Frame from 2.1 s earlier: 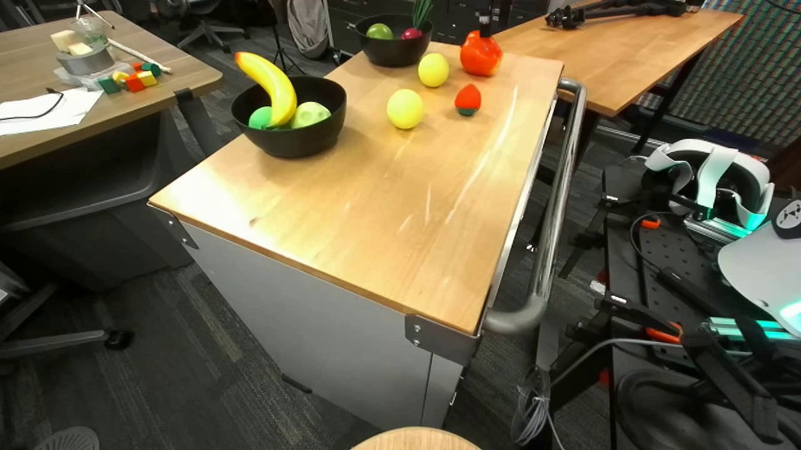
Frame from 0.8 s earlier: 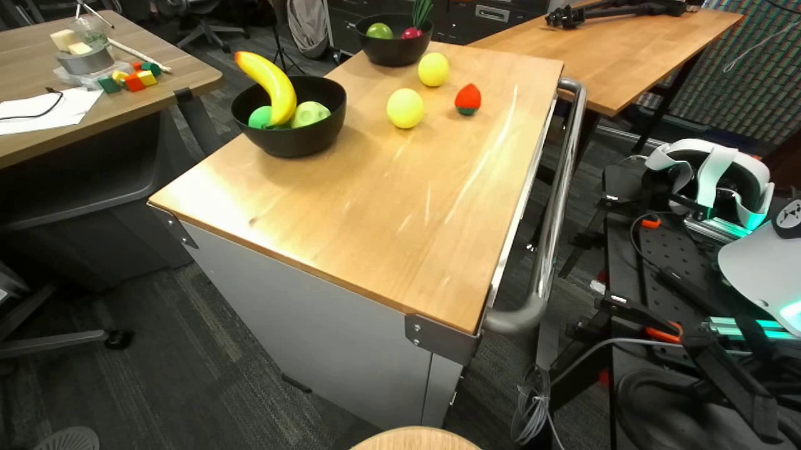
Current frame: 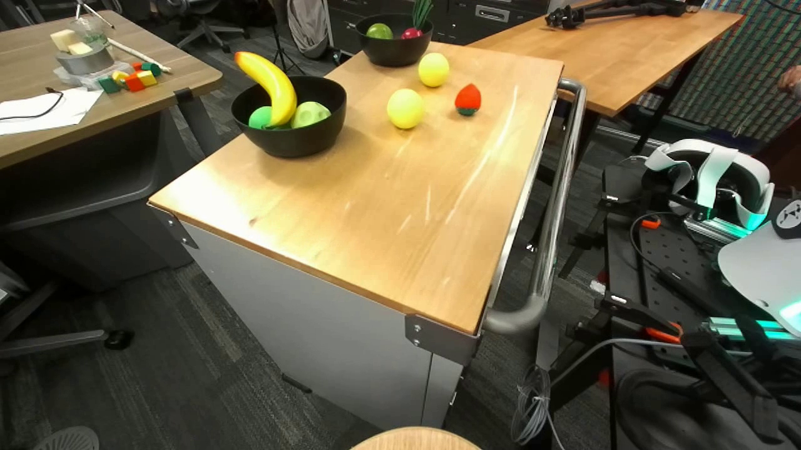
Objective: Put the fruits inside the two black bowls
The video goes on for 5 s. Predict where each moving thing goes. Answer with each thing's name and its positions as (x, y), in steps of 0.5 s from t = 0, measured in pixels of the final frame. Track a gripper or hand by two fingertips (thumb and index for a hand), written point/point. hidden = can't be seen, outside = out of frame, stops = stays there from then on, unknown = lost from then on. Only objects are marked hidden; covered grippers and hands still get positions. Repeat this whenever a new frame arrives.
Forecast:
red bell pepper: hidden hidden (403, 0) (401, 20) stops
human hand: (785, 82)/(780, 87) (779, 88)/(770, 95) (775, 104)/(766, 111) outside outside outside outside outside outside outside outside
gripper: outside outside outside outside outside outside outside (433, 8)/(419, 14) (438, 27)/(425, 35) (446, 53)/(432, 65) (446, 71)/(436, 81)

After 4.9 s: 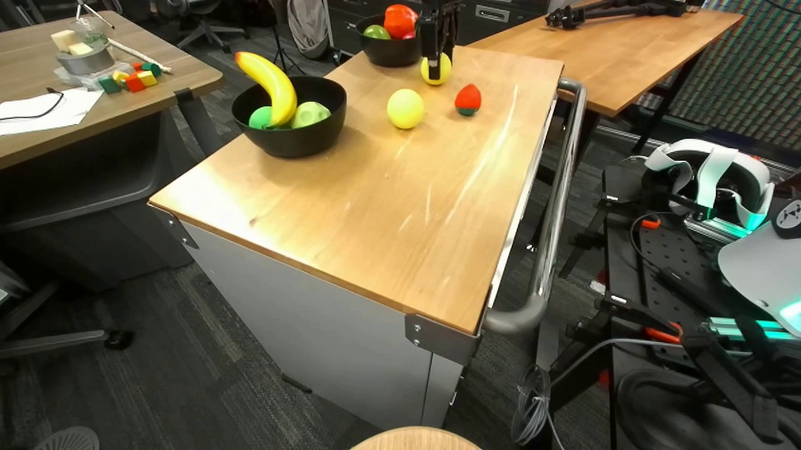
yellow lemon: (436, 69) (429, 51) hidden hidden (387, 6) (391, 18) (395, 31) (396, 32) (396, 32) (396, 32) hidden
gripper: (447, 69)/(436, 80) (438, 58)/(431, 65) outside outside (399, 1)/(381, 10) outside outside/(349, 3) (367, 13)/(359, 18) (380, 68)/(384, 79) (388, 90)/(399, 106) (393, 96)/(407, 112)

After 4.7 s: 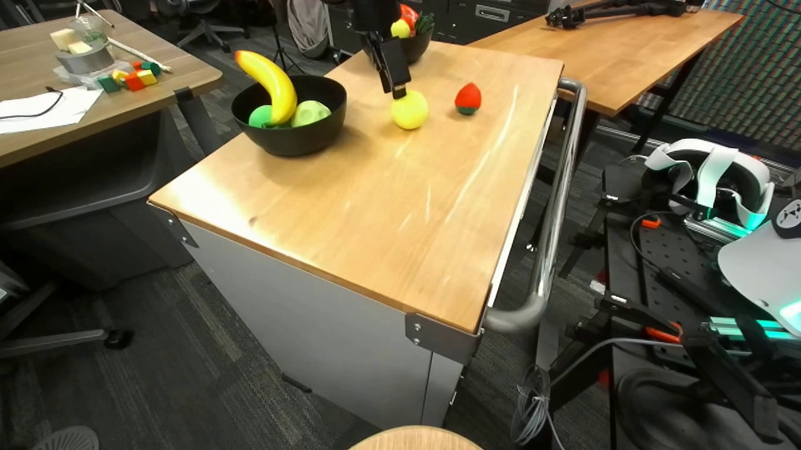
round yellow fruit: (409, 110) (410, 110) (411, 110) (411, 110) (407, 111) (384, 112) (375, 111) (372, 107) (369, 101) (352, 84) (317, 54)
black bowl: (289, 116) (289, 116) (289, 116) (289, 116) (289, 116) (289, 116) (289, 116) (289, 116) (289, 116) (280, 117) (262, 120)
yellow banana: (272, 86) (272, 86) (272, 86) (272, 86) (272, 86) (272, 86) (272, 86) (272, 86) (272, 86) (263, 88) (244, 92)
gripper: (391, 93)/(404, 110) (392, 95)/(407, 111) (388, 82)/(406, 96) (409, 94)/(428, 107) (427, 109)/(435, 115) (421, 91)/(427, 95) (401, 80)/(418, 94) (364, 100)/(378, 124) (364, 118)/(371, 134) (345, 106)/(348, 113) (287, 64)/(288, 69)

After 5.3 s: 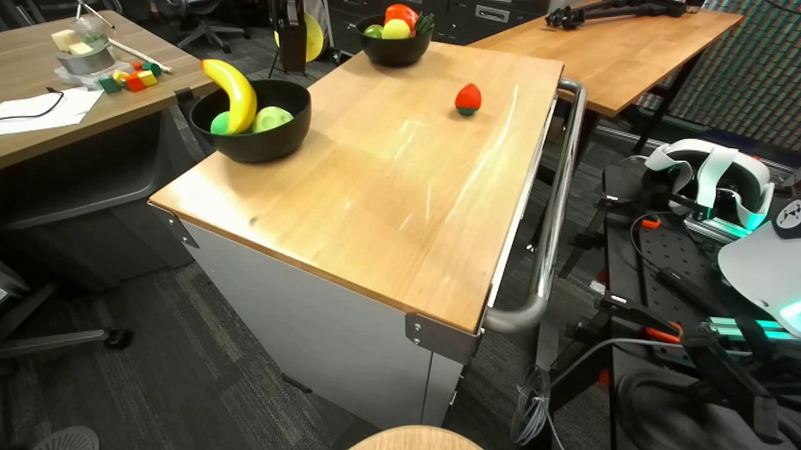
round yellow fruit: (299, 39) (291, 63) (280, 79) (295, 74) (299, 74) (300, 105) stops
black bowl: (252, 121) (252, 121) (252, 121) (264, 113) (268, 110) (282, 121) stops
yellow banana: (234, 94) (235, 93) (236, 91) (252, 84) (255, 80) (268, 91) stops
gripper: (286, 70)/(288, 75) (277, 96)/(277, 99) (269, 112)/(270, 115) (290, 103)/(290, 105) (293, 99)/(295, 107) (286, 84)/(299, 111) (296, 30)/(316, 65) outside outside/(453, 16) (452, 49)/(471, 71) (461, 80)/(483, 103)

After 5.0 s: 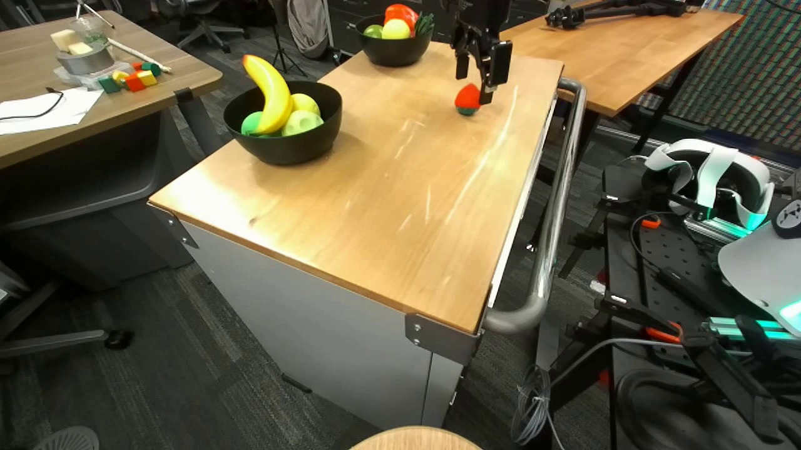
red strawberry: (468, 100) (463, 99) (435, 109) (416, 134) (420, 147) (410, 139) (403, 137) (408, 140) (416, 142) (417, 140) (408, 129)
gripper: (461, 80)/(483, 103) (465, 95)/(481, 110) (453, 101)/(462, 110) (392, 59)/(409, 80) (379, 45)/(398, 73) (380, 57)/(397, 82) (394, 97)/(412, 122) (393, 114)/(412, 144) (397, 125)/(417, 155) (405, 131)/(421, 154) (407, 134)/(419, 150)

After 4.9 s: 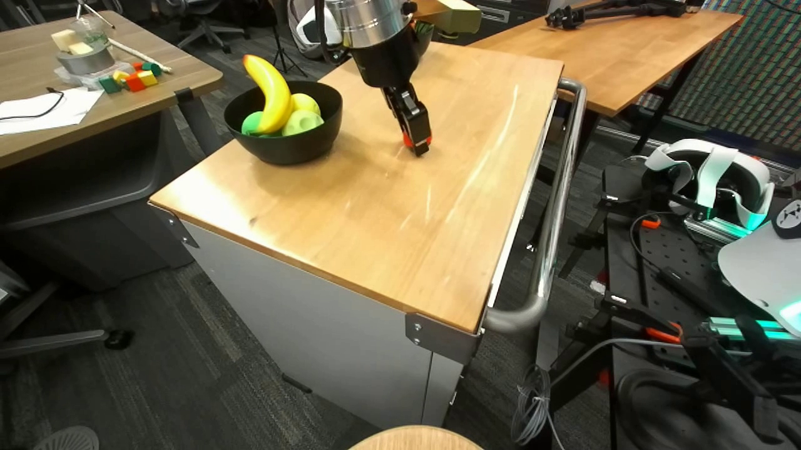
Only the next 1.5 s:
red strawberry: (417, 138) (355, 73) (306, 68) (302, 96)
gripper: (410, 135)/(421, 151) (347, 73)/(357, 94) (280, 39)/(286, 66) (283, 77)/(290, 108)

